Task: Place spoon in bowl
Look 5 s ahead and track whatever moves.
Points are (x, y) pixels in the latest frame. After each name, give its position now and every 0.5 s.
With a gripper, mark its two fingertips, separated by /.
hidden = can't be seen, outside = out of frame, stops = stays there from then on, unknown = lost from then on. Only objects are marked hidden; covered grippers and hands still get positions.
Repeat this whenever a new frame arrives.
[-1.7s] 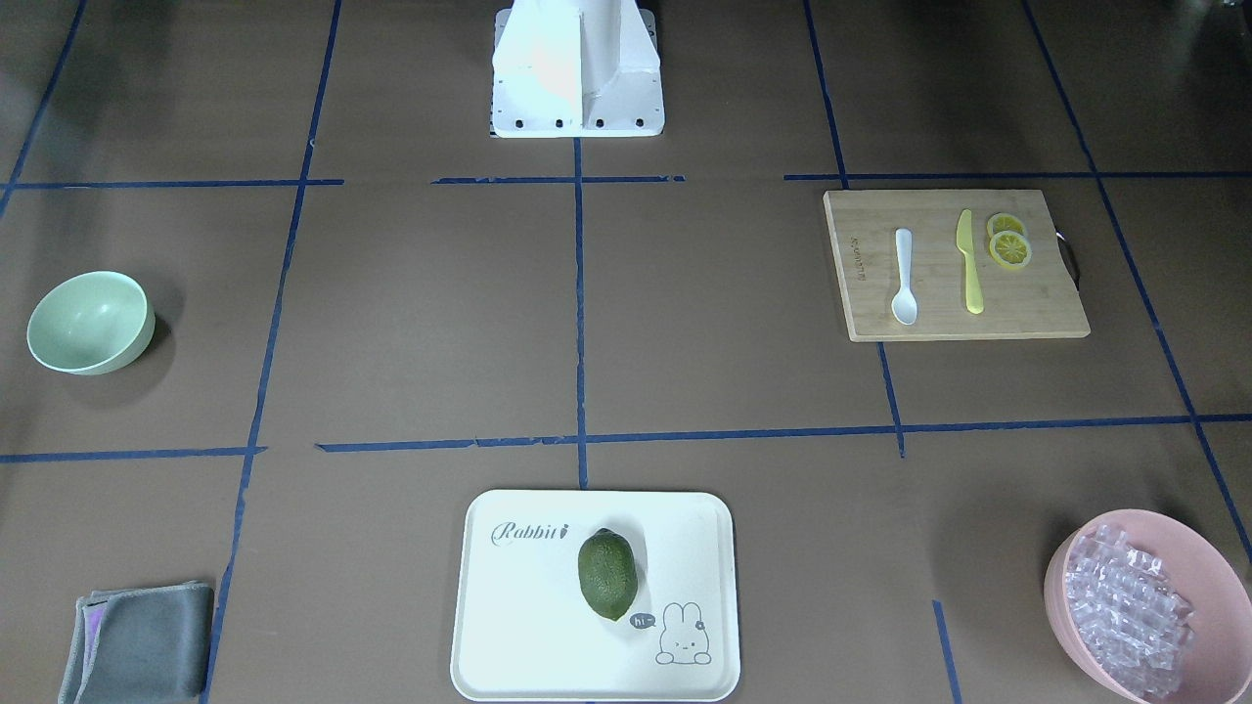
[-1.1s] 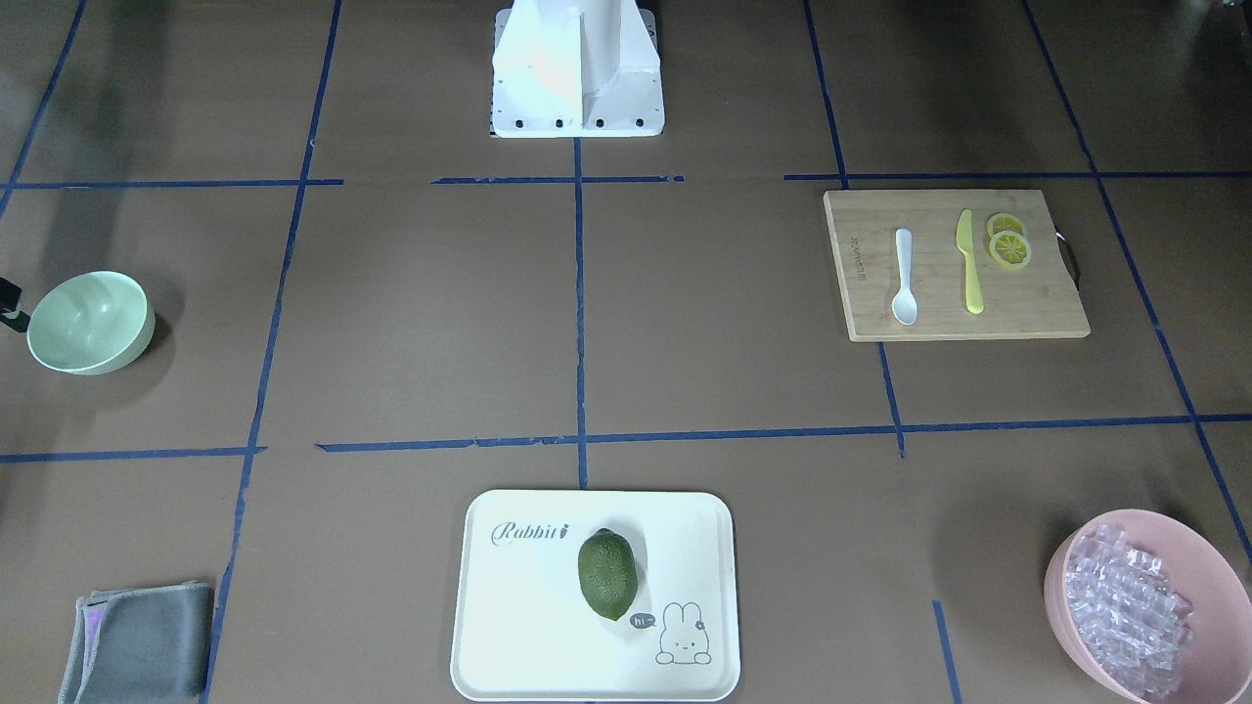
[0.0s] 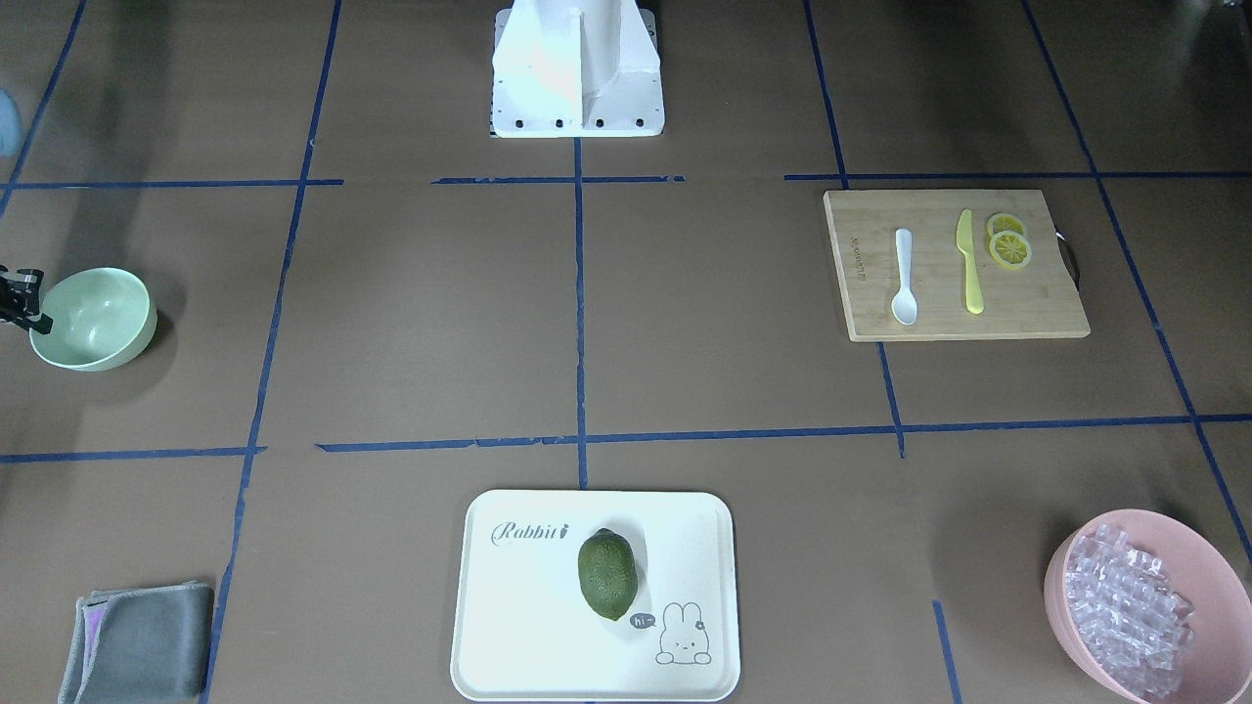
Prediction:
mint green bowl: (94, 319) (240, 316) (386, 313) (491, 308) (556, 303) (584, 301) stops
robot's left gripper: outside outside outside outside outside outside outside outside outside outside (1192, 242)/(1119, 220)
robot's right gripper: (35, 330)/(31, 331) (142, 330)/(139, 330) (408, 309)/(404, 308) (533, 291)/(530, 291) (539, 294)/(535, 293) (555, 299)/(512, 289) (469, 326)/(395, 313) (161, 366)/(67, 374) outside outside outside

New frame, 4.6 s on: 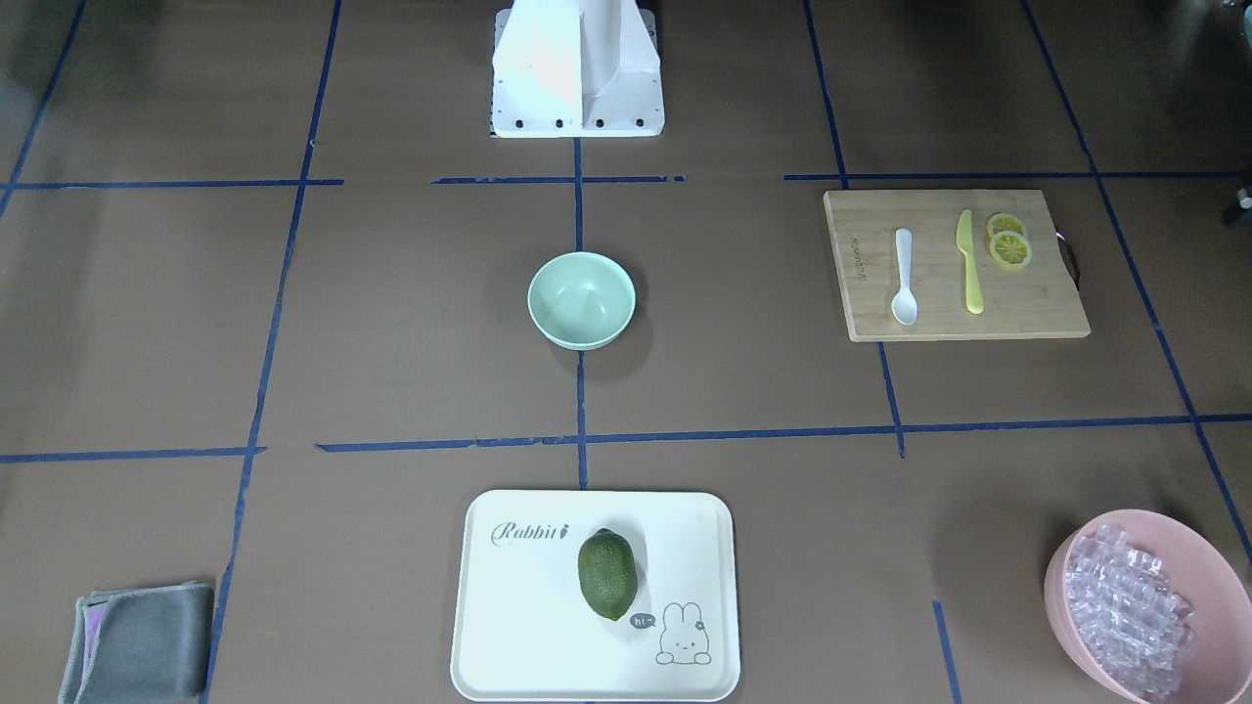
white plastic spoon: (904, 280) (904, 280) (904, 280) (904, 280) (904, 280) (904, 280) (904, 280) (904, 280) (906, 281) (885, 279) (823, 272)
robot's left gripper: outside/(1238, 224) (1158, 243)/(1086, 223) (991, 266)/(924, 253) (949, 297)/(884, 287) (940, 301)/(885, 293) (928, 297)/(881, 290) (923, 295)/(882, 289) (920, 294)/(888, 289) (917, 292)/(892, 289) (906, 290)/(896, 288) (853, 286)/(843, 283)

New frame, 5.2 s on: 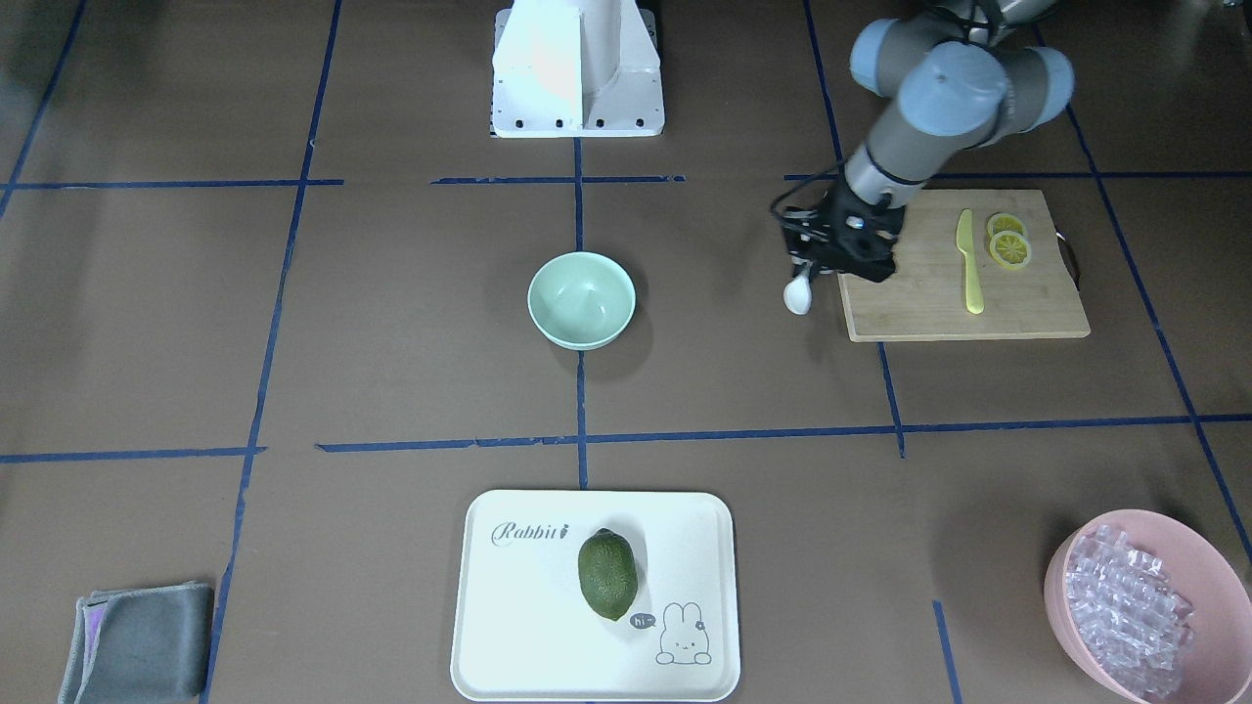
white plastic spoon: (804, 270) (667, 266) (620, 275) (585, 285) stops
robot's left gripper: (804, 284)/(794, 280) (669, 278)/(660, 273) (588, 283)/(572, 276) (606, 290)/(545, 267) (720, 287)/(654, 257) (921, 271)/(847, 247) (1178, 234)/(1098, 220) outside/(1219, 185) outside/(1246, 172) stops

